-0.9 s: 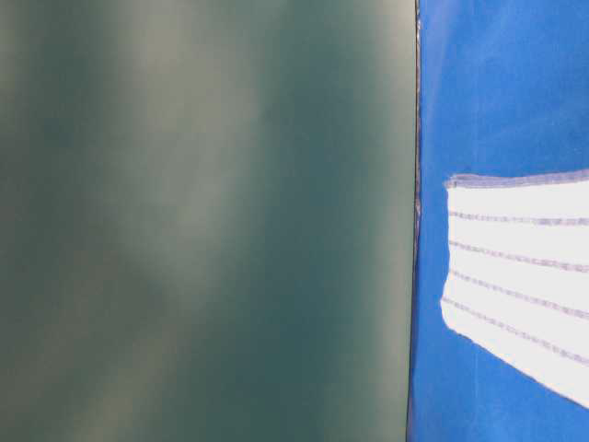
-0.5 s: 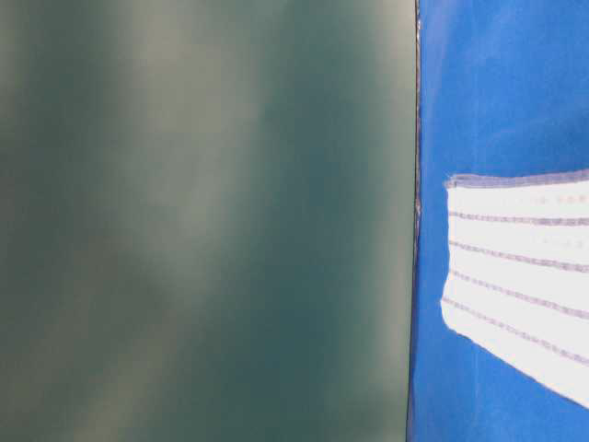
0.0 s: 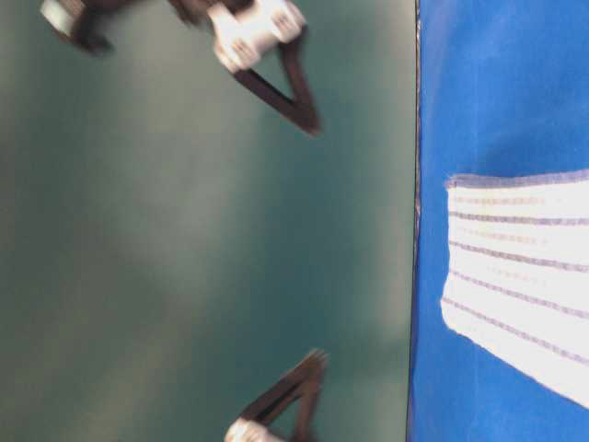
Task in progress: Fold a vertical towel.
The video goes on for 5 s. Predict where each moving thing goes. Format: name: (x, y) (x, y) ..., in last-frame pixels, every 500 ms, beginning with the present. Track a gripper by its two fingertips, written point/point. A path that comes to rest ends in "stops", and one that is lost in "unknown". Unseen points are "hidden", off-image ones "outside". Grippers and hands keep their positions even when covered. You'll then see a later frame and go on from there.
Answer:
white towel with blue stripes: (523, 269) (523, 269) (523, 269) (521, 268) (512, 264) (497, 262) (480, 262) (483, 262) (522, 263) (551, 264) (551, 267)
left gripper: (318, 352)/(325, 356) (437, 298)/(443, 302) (446, 301)/(453, 307) (442, 298)/(450, 304) (424, 292)/(430, 297) (395, 297)/(401, 302) (364, 310)/(372, 315) (392, 335)/(401, 340) (502, 371)/(513, 379) (566, 392)/(578, 402) (568, 396)/(587, 409)
right gripper: (313, 134)/(319, 131) (429, 183)/(436, 178) (452, 195)/(458, 190) (453, 194)/(460, 188) (429, 189)/(437, 183) (396, 187)/(404, 181) (364, 189)/(372, 182) (374, 181)/(383, 174) (473, 169)/(484, 160) (562, 173)/(574, 163) (559, 182)/(582, 174)

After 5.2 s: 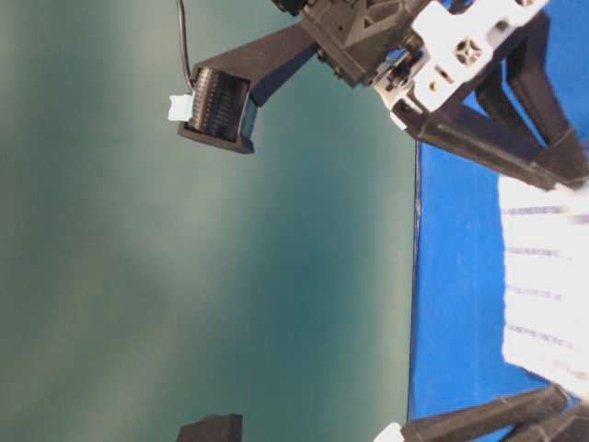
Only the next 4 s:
left gripper: (563, 393)/(587, 410) (512, 412)/(518, 424) outside outside outside outside outside outside outside
right gripper: (552, 187)/(585, 181) (517, 172)/(554, 160) (234, 125)/(245, 115) outside outside outside outside outside outside

